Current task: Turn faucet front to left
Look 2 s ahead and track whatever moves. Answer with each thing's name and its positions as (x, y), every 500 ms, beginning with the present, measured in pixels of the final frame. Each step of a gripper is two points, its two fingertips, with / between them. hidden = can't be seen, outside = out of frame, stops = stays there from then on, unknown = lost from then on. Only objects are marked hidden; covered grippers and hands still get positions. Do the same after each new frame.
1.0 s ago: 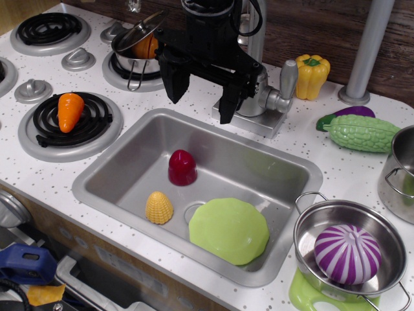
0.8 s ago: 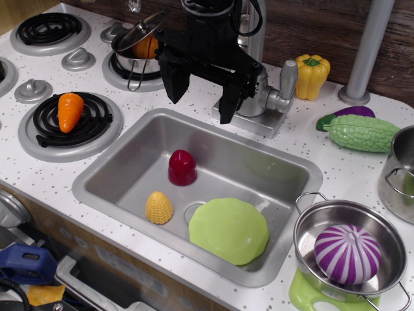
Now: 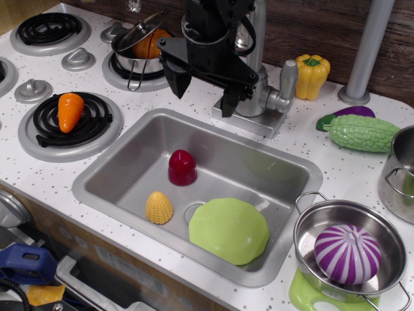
black robot gripper: (180, 98)/(226, 117) (184, 85)/(223, 99) (192, 69)/(219, 78) (173, 49)/(197, 56) (168, 56)/(177, 60)

